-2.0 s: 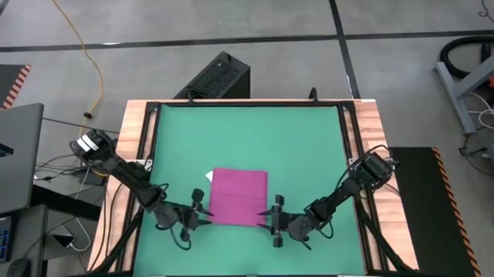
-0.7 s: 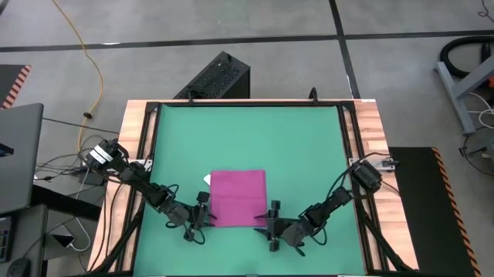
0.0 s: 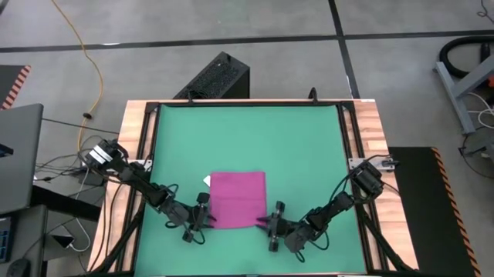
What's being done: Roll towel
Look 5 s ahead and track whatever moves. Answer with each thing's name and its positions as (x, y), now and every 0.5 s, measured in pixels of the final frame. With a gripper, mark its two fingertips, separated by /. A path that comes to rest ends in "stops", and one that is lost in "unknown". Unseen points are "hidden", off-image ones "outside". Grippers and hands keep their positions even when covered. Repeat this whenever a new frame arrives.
robot's left gripper: (215, 221)/(213, 227) (218, 220)/(216, 226) (219, 218)/(218, 220) (217, 222)/(216, 224) (216, 223)/(215, 225) (209, 221)/(208, 221) (219, 239)/(219, 239) (220, 217)/(220, 217) (216, 214)/(216, 214) stops
robot's right gripper: (259, 222)/(261, 216) (257, 221)/(257, 220) (256, 224)/(256, 223) (252, 214)/(253, 214) (254, 208)/(255, 207) (254, 206)/(254, 206) (253, 204)/(253, 204) (253, 204)/(253, 204) (251, 208)/(252, 206) (251, 212)/(254, 203) (252, 209)/(252, 209)

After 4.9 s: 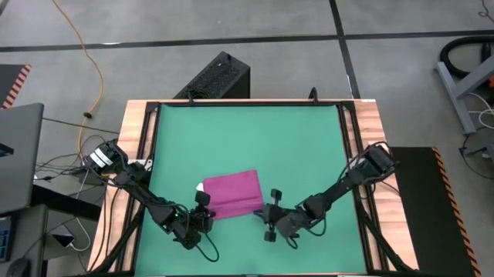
robot's left gripper: (216, 214)/(216, 214) (216, 215)/(216, 215) (216, 220)/(216, 220) (218, 215)/(218, 215) (215, 214)/(215, 214) (213, 213)/(213, 213) (213, 213)/(213, 213) (218, 205)/(218, 205) (213, 198)/(213, 198) (213, 188)/(213, 188) (214, 210)/(214, 210)
robot's right gripper: (252, 213)/(253, 211) (251, 204)/(251, 204) (250, 202)/(251, 202) (251, 204)/(251, 203) (250, 203)/(250, 202) (241, 182)/(241, 181) (252, 180)/(252, 180) (255, 183)/(255, 183) (256, 184)/(257, 184) (256, 182)/(257, 181) (255, 200)/(255, 200)

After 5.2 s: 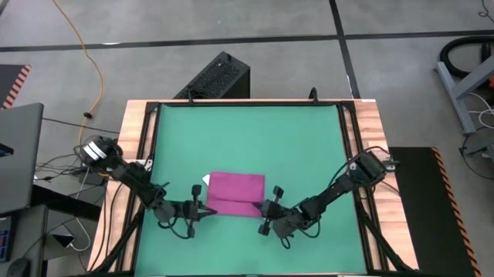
robot's left gripper: (217, 212)/(217, 212) (217, 207)/(217, 207) (217, 207)/(217, 207) (216, 208)/(216, 208) (216, 209)/(216, 209) (216, 211)/(216, 211) (216, 218)/(216, 218) (216, 213)/(216, 213) (214, 218)/(214, 218) (213, 222)/(213, 222) (212, 225)/(212, 225)
robot's right gripper: (252, 204)/(252, 204) (253, 207)/(253, 207) (251, 206)/(251, 204) (249, 221)/(250, 207) (254, 219)/(256, 206) (255, 215)/(257, 207) (256, 210)/(257, 209) (255, 212)/(255, 211) (258, 218)/(259, 217) (255, 214)/(256, 214) (250, 215)/(251, 215)

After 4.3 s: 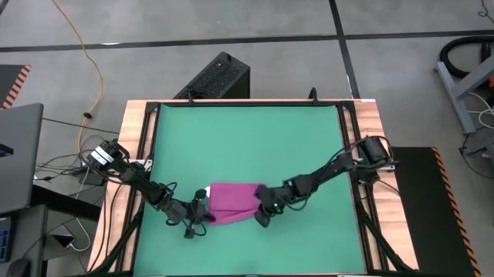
magenta towel: (235, 202) (233, 201) (231, 200) (229, 198) (229, 195) (229, 192) (231, 189) (234, 189) (235, 188) (238, 184) (242, 183)
robot's left gripper: (213, 220)/(213, 220) (213, 225)/(213, 225) (211, 226)/(211, 226) (211, 225)/(211, 225) (212, 220)/(212, 220) (212, 213)/(212, 213) (213, 204)/(213, 204) (218, 195)/(218, 195) (223, 191)/(223, 191) (224, 184)/(224, 184) (222, 183)/(222, 183)
robot's right gripper: (257, 216)/(258, 216) (252, 214)/(253, 214) (249, 211)/(250, 211) (245, 205)/(246, 205) (245, 202)/(246, 202) (245, 203)/(245, 202) (246, 205)/(247, 205) (247, 208)/(247, 208) (247, 210)/(248, 209) (248, 209)/(249, 207) (250, 206)/(253, 202)

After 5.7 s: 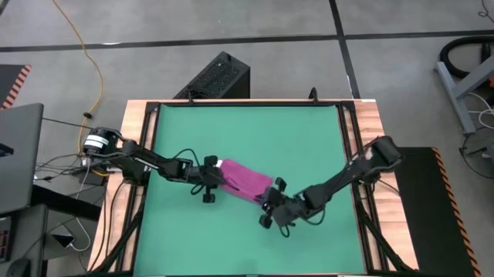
robot's left gripper: (223, 182)/(223, 182) (224, 184)/(224, 184) (226, 184)/(226, 184) (227, 185)/(227, 185) (236, 191)/(236, 191) (228, 183)/(228, 183) (227, 188)/(227, 188) (231, 195)/(231, 195) (227, 191)/(227, 191) (227, 191)/(227, 191) (221, 191)/(221, 191)
robot's right gripper: (254, 200)/(255, 197) (253, 196)/(253, 196) (259, 195)/(259, 195) (263, 195)/(263, 195) (263, 195)/(263, 195) (264, 196)/(264, 196) (251, 191)/(251, 191) (245, 195)/(245, 194) stops

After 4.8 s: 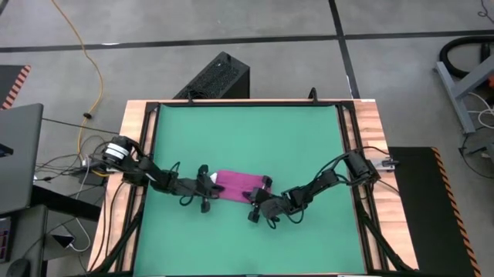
robot's left gripper: (223, 188)/(223, 188) (220, 192)/(220, 192) (220, 192)/(220, 192) (219, 194)/(219, 194) (218, 195)/(218, 195) (218, 194)/(218, 194) (218, 194)/(218, 194) (219, 197)/(219, 197) (219, 200)/(219, 200) (220, 207)/(220, 207) (220, 205)/(220, 205)
robot's right gripper: (247, 198)/(247, 197) (241, 193)/(242, 192) (258, 199)/(258, 199) (260, 197)/(260, 197) (257, 200)/(259, 192) (259, 205)/(261, 192) (262, 201)/(265, 188) (264, 198)/(267, 190) (264, 200)/(264, 199) (259, 193)/(259, 192) (265, 192)/(265, 192)

